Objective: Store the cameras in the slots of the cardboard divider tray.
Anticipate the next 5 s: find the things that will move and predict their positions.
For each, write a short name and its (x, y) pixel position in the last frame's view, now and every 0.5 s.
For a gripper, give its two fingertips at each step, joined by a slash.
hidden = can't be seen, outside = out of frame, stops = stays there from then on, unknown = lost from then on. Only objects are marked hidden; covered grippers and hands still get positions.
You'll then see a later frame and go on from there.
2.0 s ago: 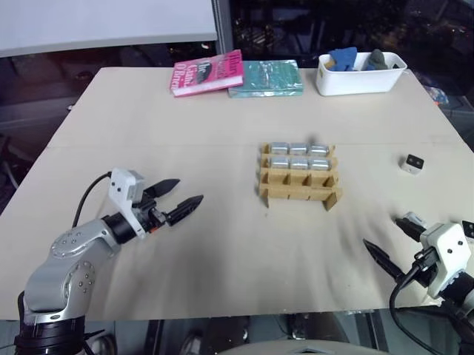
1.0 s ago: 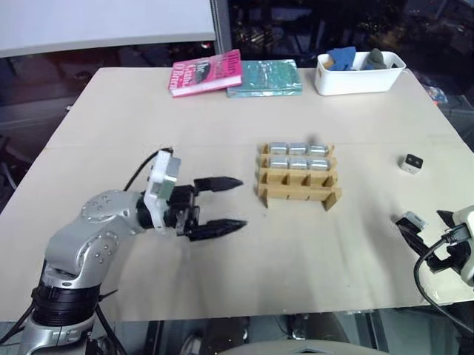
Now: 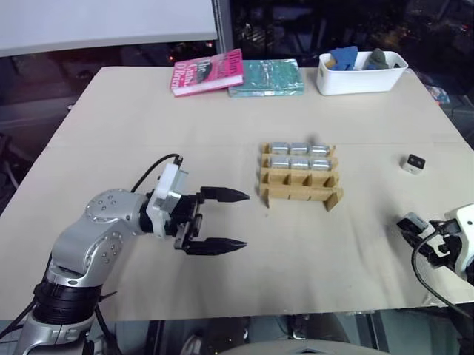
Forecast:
small silver and black camera: (412, 224) (404, 219) (336, 188) (302, 192) (291, 192) (283, 169) (283, 161) (281, 171) (282, 174) (282, 177) (282, 178)
left gripper: (250, 197)/(247, 244) (250, 187)/(251, 231) (277, 170)/(282, 210) (294, 173)/(297, 210) (290, 184)/(292, 200) (284, 164)/(286, 175) (284, 156)/(286, 166) (283, 166)/(285, 176) (284, 163)/(283, 175) (286, 141)/(288, 165) (289, 124)/(293, 158)
right gripper: (401, 231)/(425, 220) (401, 224)/(411, 217) (332, 195)/(344, 186) (300, 200)/(308, 187) (295, 208)/(304, 190) (317, 209)/(335, 188) (340, 216)/(365, 194) (349, 220)/(378, 199) (350, 222)/(379, 201) (354, 224)/(384, 205) (381, 223)/(415, 212)

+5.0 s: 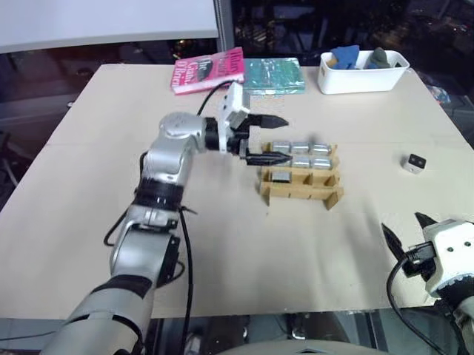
small silver and black camera: (414, 164) (414, 164) (414, 164) (414, 164) (412, 163) (380, 166) (338, 167) (331, 166) (301, 150) (307, 167) (304, 177)
left gripper: (289, 124)/(293, 158) (284, 163)/(290, 198) (294, 164)/(307, 198) (285, 161)/(302, 196) (278, 158)/(297, 189) (296, 158)/(310, 178) (331, 163)/(335, 169) (330, 161)/(334, 166) (302, 147)/(304, 153) (308, 159)/(310, 171) (303, 166)/(303, 183)
right gripper: (381, 223)/(415, 212) (455, 225)/(473, 214) (433, 175)/(455, 164) (404, 162)/(430, 159) (401, 164)/(423, 160) (368, 173)/(387, 158) (321, 179)/(339, 151) (314, 177)/(332, 149) (328, 206)/(360, 177) (355, 230)/(396, 205) (358, 227)/(401, 203)

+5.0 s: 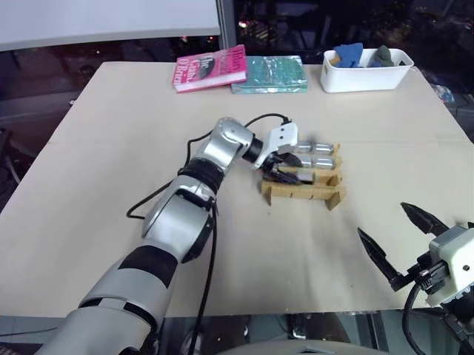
small silver and black camera: (468, 231) hidden (468, 231) (468, 231) (468, 231) (468, 231) (468, 233) (450, 217) (333, 164) (324, 159) (309, 257)
left gripper: (303, 166)/(303, 183) (305, 126)/(309, 157) (301, 151)/(310, 183) (318, 168)/(317, 212) (315, 182)/(314, 228) (307, 181)/(306, 226) (303, 176)/(305, 219) (301, 169)/(308, 208) (310, 147)/(318, 152) (320, 154)/(324, 157) (301, 159)/(305, 162)
right gripper: (358, 227)/(401, 203) (361, 224)/(402, 201) (382, 226)/(418, 202) outside (463, 235)/(473, 222) (459, 238)/(473, 224) (459, 237)/(473, 224) (440, 223)/(459, 209) (320, 175)/(340, 151) (310, 169)/(329, 145) (308, 209)/(334, 170)

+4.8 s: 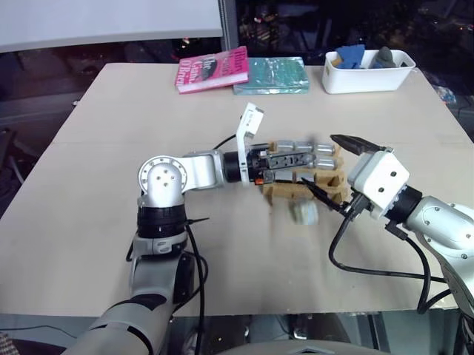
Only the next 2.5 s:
small silver and black camera: (304, 212) (315, 325) hidden hidden hidden hidden
left gripper: (312, 155)/(315, 158) (284, 165)/(289, 169) (266, 152)/(278, 163) (247, 144)/(265, 162) (229, 154)/(246, 175) (222, 161)/(240, 181)
right gripper: (301, 177)/(330, 136) (318, 255)/(340, 220) (321, 233)/(346, 202) (324, 212)/(352, 186) (342, 209)/(372, 187) (355, 209)/(385, 187)

